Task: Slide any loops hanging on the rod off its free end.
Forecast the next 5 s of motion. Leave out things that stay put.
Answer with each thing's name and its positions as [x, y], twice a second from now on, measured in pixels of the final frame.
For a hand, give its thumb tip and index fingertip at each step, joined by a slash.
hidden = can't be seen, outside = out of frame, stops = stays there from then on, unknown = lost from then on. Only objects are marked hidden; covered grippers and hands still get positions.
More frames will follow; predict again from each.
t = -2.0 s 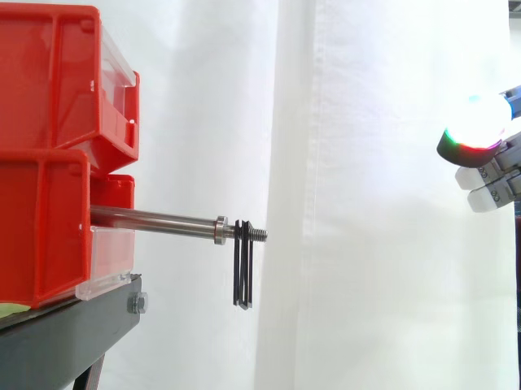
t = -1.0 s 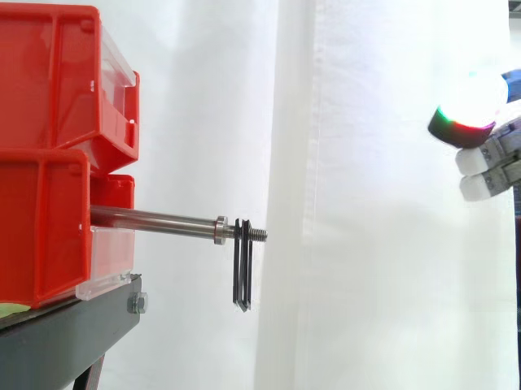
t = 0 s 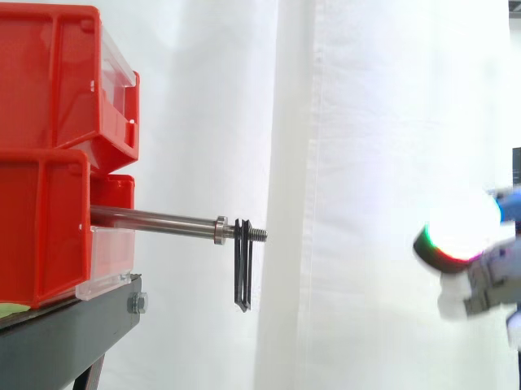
five-fingered robot hand: [519, 219]/[444, 249] [519, 232]/[391, 340] [444, 266]/[314, 364] [368, 300]/[238, 388] [316, 360]/[188, 388] [274, 338]/[149, 388] [288, 330]/[147, 388] [283, 303]/[138, 383] [287, 266]/[152, 355] [275, 246]/[164, 321] [272, 239]/[167, 313]

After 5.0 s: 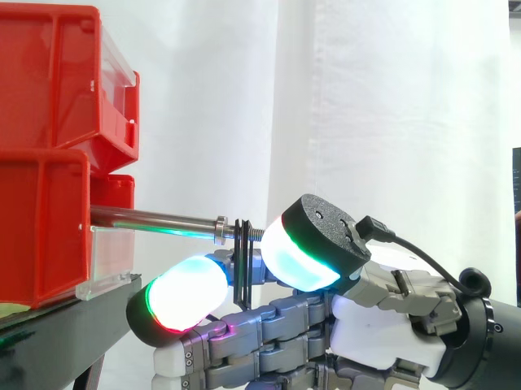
black rectangular loop: [238, 264] [238, 264] [238, 264] [239, 264] [243, 263] [247, 258] [251, 238] [269, 228] [345, 202] [366, 200] [386, 198]
black rectangular loop: [243, 265] [243, 265] [244, 265] [245, 265] [249, 264] [253, 259] [256, 238] [273, 228] [349, 202] [370, 197] [391, 191]
black rectangular loop: [248, 265] [248, 265] [249, 265] [252, 265] [255, 264] [258, 259] [263, 238] [281, 225] [353, 202] [374, 196] [395, 189]
five-fingered robot hand: [272, 239]/[167, 313] [274, 263]/[179, 335] [274, 275]/[194, 345] [277, 271]/[203, 342] [272, 275]/[220, 343] [269, 274]/[236, 337] [274, 253]/[245, 312] [297, 240]/[275, 297] [370, 211]/[350, 265] [396, 193]/[381, 253] [421, 174]/[413, 240]

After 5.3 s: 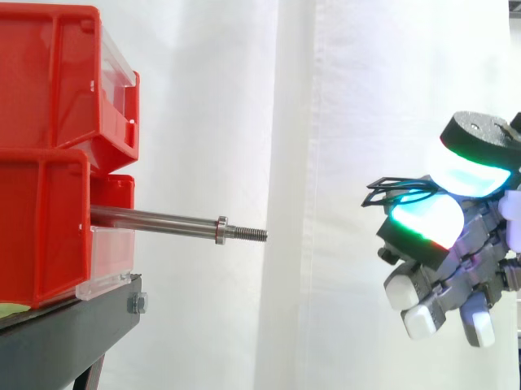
black rectangular loop: [398, 197] [388, 172] [379, 147] [362, 121] [361, 117] [360, 115] [360, 113] [359, 104] [370, 125] [390, 167] [410, 210]
black rectangular loop: [403, 188] [395, 146] [385, 114] [369, 84] [393, 174] hidden hidden hidden hidden hidden hidden
black rectangular loop: [408, 185] [409, 135] [412, 92] [386, 65] [409, 60] [387, 71] [369, 70] [372, 57] [379, 80] [393, 126] [407, 171]
five-fingered robot hand: [436, 163]/[431, 233] [429, 133]/[421, 196] [424, 104]/[410, 163] [401, 69]/[398, 131] [410, 78]/[395, 128] [410, 76]/[394, 126] [408, 72]/[396, 123] [409, 65]/[396, 113] [416, 84]/[406, 131] [427, 125]/[423, 171] [437, 167]/[440, 210]

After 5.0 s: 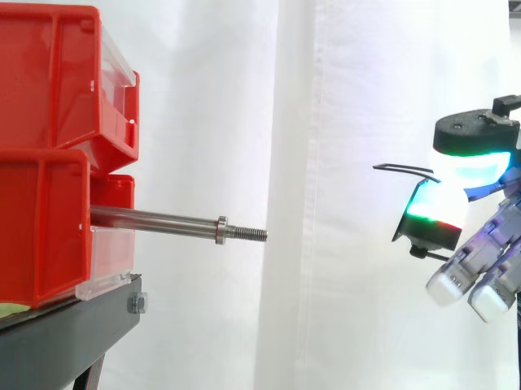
black rectangular loop: [410, 210] [409, 204] [470, 281] [457, 261] [422, 212] [409, 187] [409, 175] [409, 165] hidden hidden hidden
black rectangular loop: [407, 171] [406, 166] [467, 246] [455, 225] [419, 175] [410, 149] [418, 137] [436, 156] [456, 206] [453, 215] [472, 273]
five-fingered robot hand: [437, 167]/[440, 210] [437, 158]/[439, 204] [504, 246]/[494, 291] [489, 226]/[481, 270] [451, 172]/[449, 216] [439, 137]/[436, 181] [443, 113]/[436, 157] [462, 131]/[457, 177] [494, 188]/[491, 243] [497, 215]/[484, 272] [514, 286]/[491, 330]

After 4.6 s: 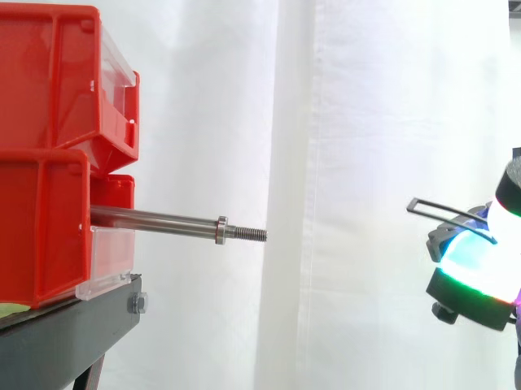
black rectangular loop: [453, 220] [477, 287] [478, 289] [479, 290] [480, 291] [481, 292] [481, 292] [482, 292] [490, 286] stops
five-fingered robot hand: [497, 223]/[484, 280] [519, 301]/[493, 342] stops

